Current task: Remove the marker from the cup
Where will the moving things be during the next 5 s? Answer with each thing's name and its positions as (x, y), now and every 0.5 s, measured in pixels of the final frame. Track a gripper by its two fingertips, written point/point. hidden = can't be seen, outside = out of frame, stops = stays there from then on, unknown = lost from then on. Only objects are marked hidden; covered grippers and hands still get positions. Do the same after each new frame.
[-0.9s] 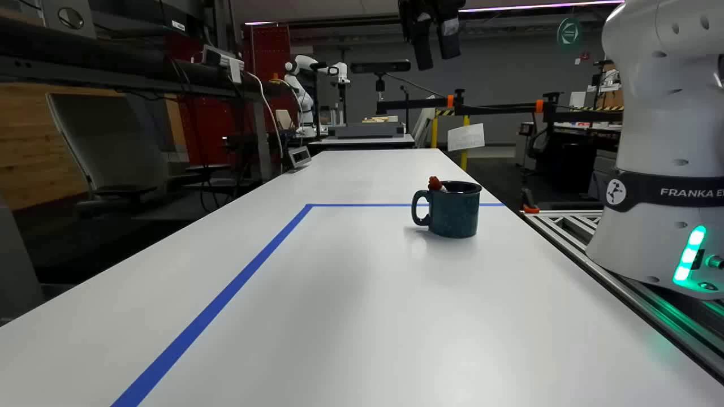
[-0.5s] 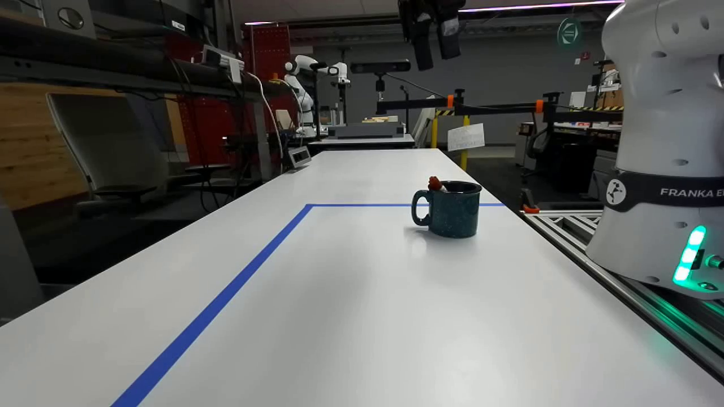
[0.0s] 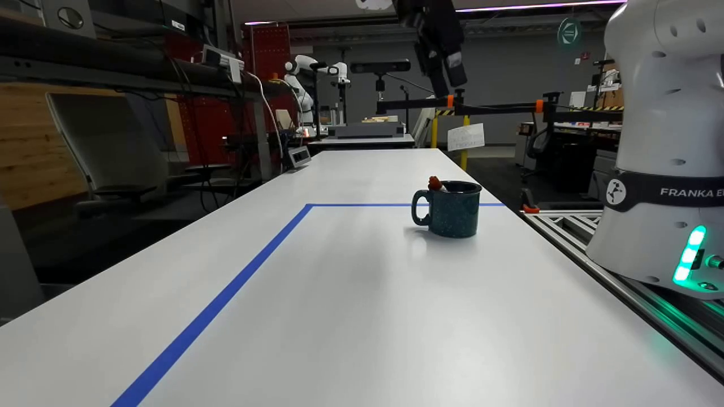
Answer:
brown-capped marker: (451, 202) (451, 202) (451, 202) (451, 202) (451, 202) (451, 202) (451, 202) (451, 202) (450, 190) (444, 174) (435, 183)
gripper: (444, 98)/(459, 89) (457, 132)/(466, 125) (442, 149)/(456, 150) (425, 156)/(442, 163) (427, 160)/(444, 167) (424, 167)/(441, 174) (429, 179)/(440, 183) (431, 183)/(435, 184) (431, 178)/(435, 179) (427, 138)/(430, 138) (410, 120)/(412, 120)

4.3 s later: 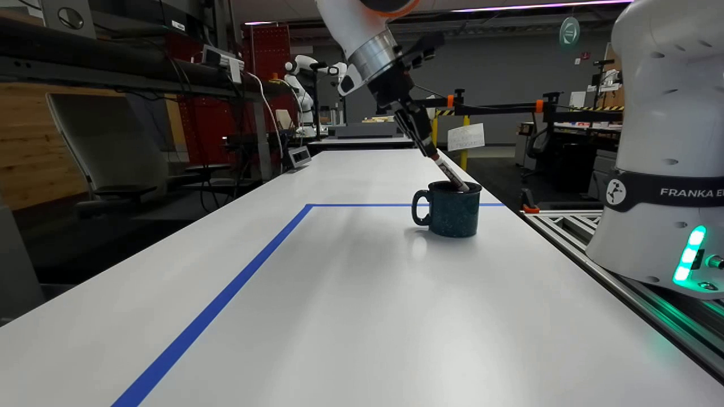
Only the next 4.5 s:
brown-capped marker: (447, 171) (438, 180) (428, 189) (420, 198) (413, 205) (408, 211) stops
gripper: (429, 153)/(432, 154) (417, 117)/(420, 117) (400, 147)/(402, 148) (400, 183)/(403, 185) (386, 199)/(389, 202) (380, 209)/(382, 212) (382, 196)/(388, 205) (387, 164)/(393, 173) (394, 150)/(396, 157) (396, 146)/(395, 153)

